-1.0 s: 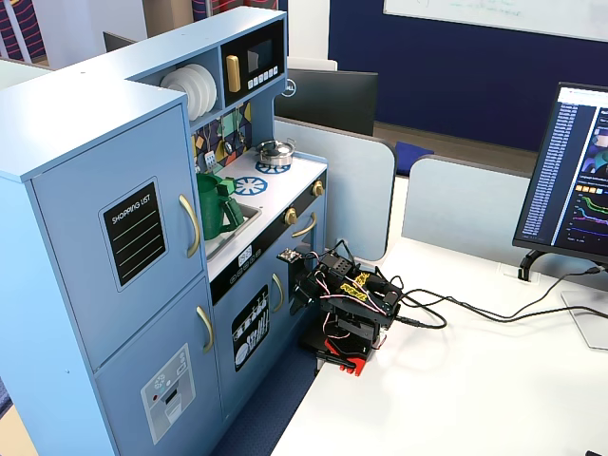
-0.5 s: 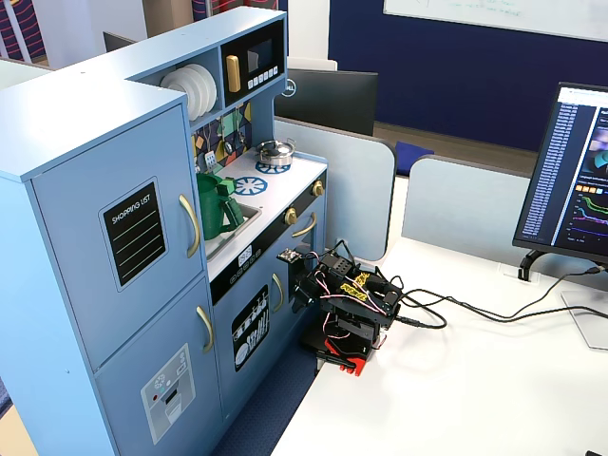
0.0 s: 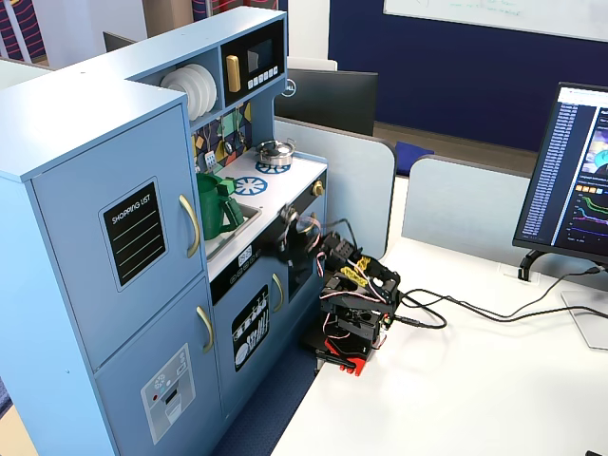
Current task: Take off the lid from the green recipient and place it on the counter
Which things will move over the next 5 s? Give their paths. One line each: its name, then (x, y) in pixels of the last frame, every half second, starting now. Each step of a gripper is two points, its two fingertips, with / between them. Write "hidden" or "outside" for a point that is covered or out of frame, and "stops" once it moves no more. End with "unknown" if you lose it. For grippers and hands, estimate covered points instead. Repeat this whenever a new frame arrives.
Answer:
green lid: (208, 185) (208, 185) (208, 185) (208, 185) (208, 184) (206, 181) (205, 179) (217, 174) (250, 166) (263, 171) (262, 183)
black robot gripper: (257, 254)/(259, 249) (237, 201)/(250, 189) (226, 202)/(243, 180) (218, 200)/(234, 179) (212, 196)/(226, 178) (211, 191)/(222, 177) (210, 186)/(219, 175) (223, 180)/(231, 172) (256, 173)/(266, 167) (269, 177)/(279, 172) (268, 187)/(279, 183)

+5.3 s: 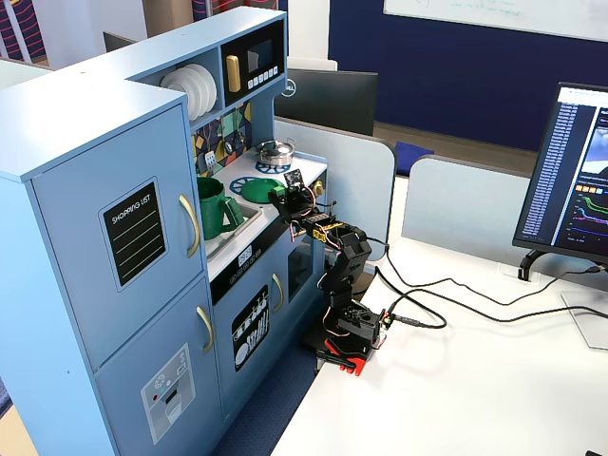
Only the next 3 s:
black robot gripper: (268, 194)/(278, 190) (261, 194)/(280, 188) (260, 203)/(281, 195) (271, 245)/(281, 237) (280, 289)/(281, 284) (288, 310)/(286, 306) (295, 317)/(293, 313)

